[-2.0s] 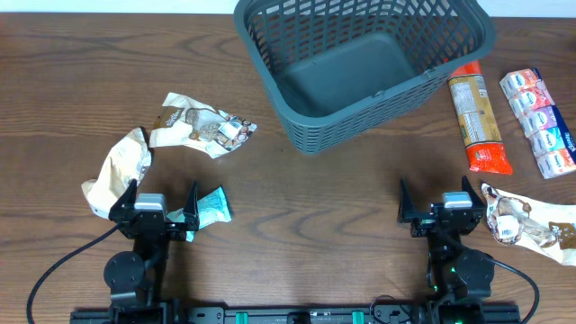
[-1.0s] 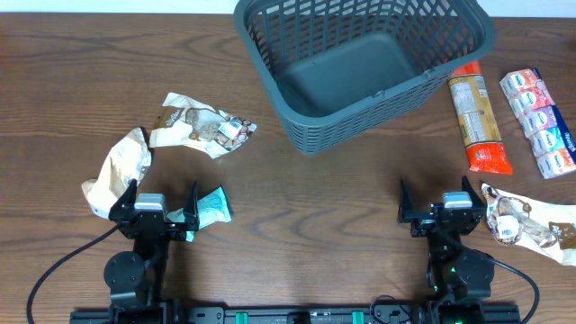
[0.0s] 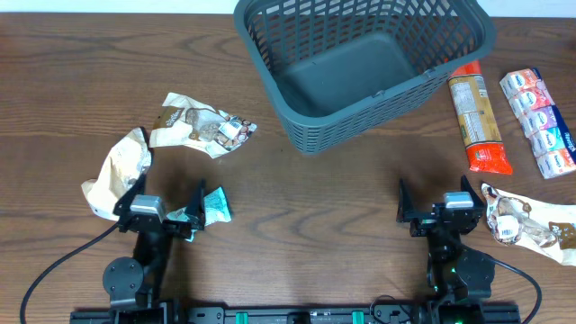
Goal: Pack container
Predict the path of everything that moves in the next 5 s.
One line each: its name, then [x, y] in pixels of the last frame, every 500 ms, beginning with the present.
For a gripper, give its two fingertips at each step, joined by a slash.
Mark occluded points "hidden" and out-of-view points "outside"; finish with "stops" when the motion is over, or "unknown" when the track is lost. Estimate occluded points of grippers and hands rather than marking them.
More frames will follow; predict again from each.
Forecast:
robot's left gripper: [146, 175]/[195, 180] [177, 194]/[222, 217] [199, 222]/[239, 265] [210, 224]/[242, 268] [227, 226]/[250, 279] [191, 211]/[227, 237] [183, 210]/[218, 212] [212, 156]/[261, 171] [314, 198]/[367, 234] [315, 195]/[368, 228] [314, 197]/[369, 227]
robot's right gripper: [405, 181]/[455, 178] [430, 172]/[489, 170] [389, 234]/[437, 201] [376, 265]/[405, 213] [416, 123]/[456, 107] [445, 77]/[499, 80] [466, 85]/[528, 96] [451, 62]/[511, 74] [451, 27]/[507, 35] [466, 11]/[514, 22] [438, 25]/[475, 40]

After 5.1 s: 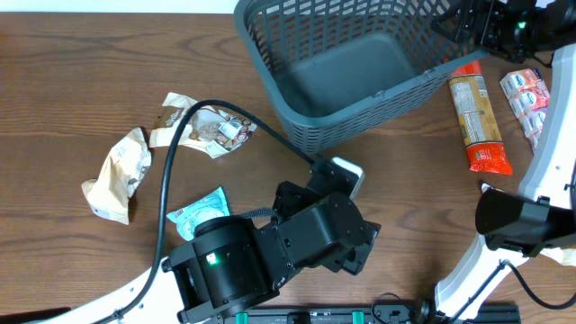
robot's left gripper: [314, 197]/[369, 226] [316, 202]/[371, 230] [317, 205]/[372, 233] [317, 205]/[372, 233] [327, 211]/[365, 229] [355, 219]/[356, 219] [361, 202]/[362, 203] [346, 179]/[347, 180] [337, 160]/[338, 161] [336, 153]/[337, 154] [333, 152]/[334, 153]
robot's right gripper: [438, 26]/[476, 41] outside [383, 13]/[415, 25] [388, 18]/[422, 30] [394, 20]/[432, 31] [413, 34]/[413, 34] [414, 41]/[414, 41] [420, 61]/[420, 61] [424, 71]/[424, 71] [408, 75]/[408, 75] [403, 75]/[403, 75]

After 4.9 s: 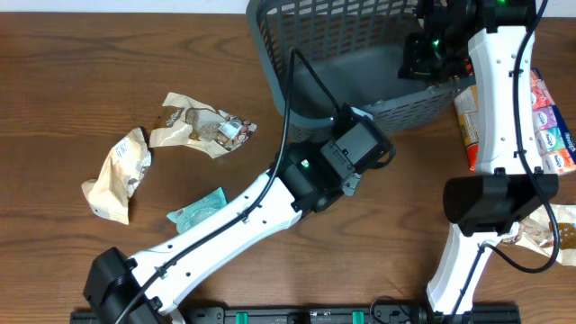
grey plastic basket: [370, 59] [372, 58] [374, 58] [375, 58] [378, 57] stops
robot's left gripper: [335, 155]/[336, 155] [322, 143]/[323, 143] [307, 131]/[307, 131] [294, 122]/[295, 123] [287, 118]/[288, 118] [287, 115]/[288, 115] [280, 111]/[281, 111] [279, 111]/[282, 112] [276, 109]/[279, 110] [274, 108]/[277, 109] [266, 106]/[274, 107]
robot's right gripper: [403, 75]/[403, 75] [410, 75]/[410, 75] [433, 75]/[433, 75] [434, 76]/[434, 76] [434, 78]/[434, 78] [434, 82]/[434, 82] [434, 82]/[434, 82] [433, 82]/[433, 82] [431, 82]/[431, 82] stops

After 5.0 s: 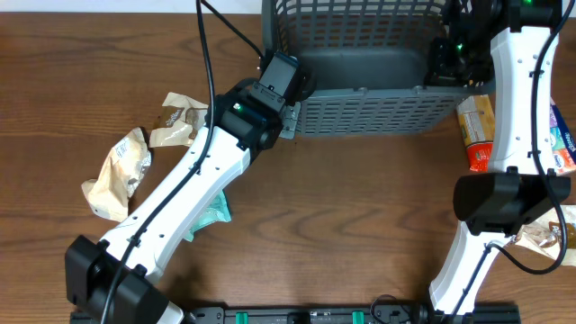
robot's left gripper: [266, 106]/[274, 107] [261, 109]/[275, 112] [231, 111]/[281, 125] [185, 132]/[240, 147] [136, 142]/[196, 149] [118, 156]/[179, 162] stops
robot's right gripper: [428, 82]/[429, 82] [401, 72]/[441, 77] [411, 32]/[458, 34] [510, 29]/outside outside outside outside [526, 107]/[570, 117] [484, 119]/[525, 120] [476, 113]/[518, 110] [468, 117]/[509, 115]

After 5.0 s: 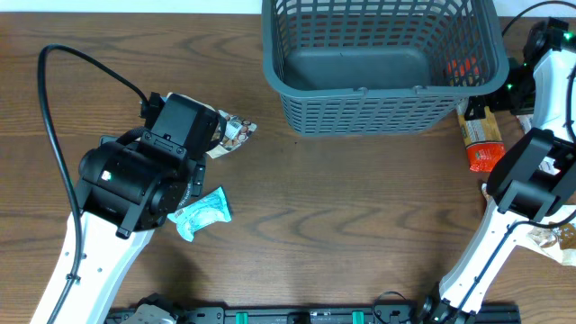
orange spaghetti packet: [477, 115] [477, 115] [475, 114] [484, 105] [509, 76] [548, 27] [546, 5] [494, 14] [451, 24] [442, 34] [435, 42]
robot's right gripper: [468, 117]/[509, 115] [458, 130]/[496, 129] [460, 137]/[488, 136] [476, 131]/[478, 131] [512, 87]/[514, 87] [553, 23]/[555, 24] outside outside [440, 39]/[443, 39] [433, 51]/[436, 51] [429, 54]/[439, 54]

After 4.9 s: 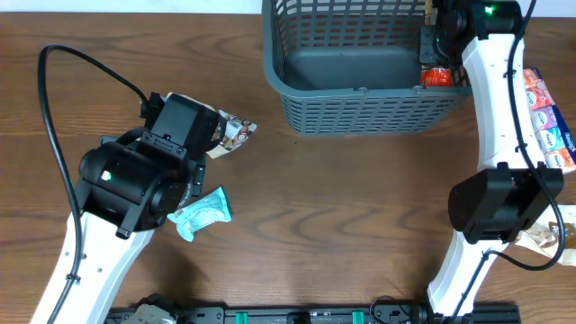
orange spaghetti packet: [441, 36] [419, 59] stops
robot's right gripper: [431, 54]/[437, 54] [421, 51]/[449, 51] [429, 2]/[480, 1] [543, 13]/outside [564, 74]/outside [534, 113]/outside [538, 120]/outside [543, 132]/outside [531, 137]/[574, 139] [527, 139]/[568, 140] [517, 145]/[557, 147]

